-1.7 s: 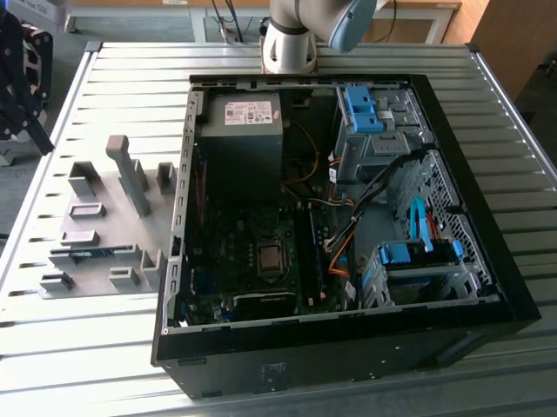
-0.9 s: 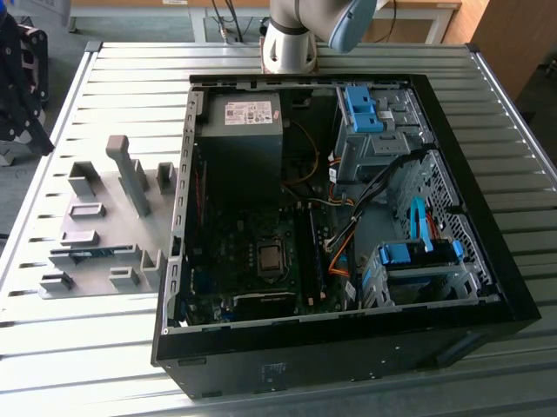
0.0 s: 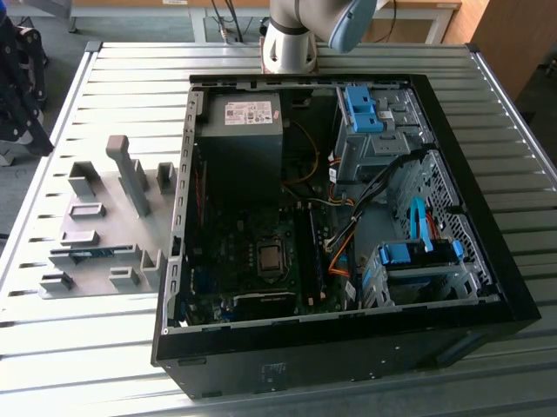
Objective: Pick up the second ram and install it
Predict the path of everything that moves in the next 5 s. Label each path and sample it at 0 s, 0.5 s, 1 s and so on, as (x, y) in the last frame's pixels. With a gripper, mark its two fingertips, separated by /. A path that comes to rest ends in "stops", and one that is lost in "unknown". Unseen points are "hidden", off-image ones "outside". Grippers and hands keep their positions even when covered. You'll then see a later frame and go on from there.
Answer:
robot gripper: (45, 154)/(50, 149) (45, 154)/(50, 149) (45, 154)/(50, 149) (45, 154)/(50, 149) (45, 154)/(50, 149) (46, 155)/(51, 150) (48, 159)/(54, 154) (50, 163)/(56, 157) stops

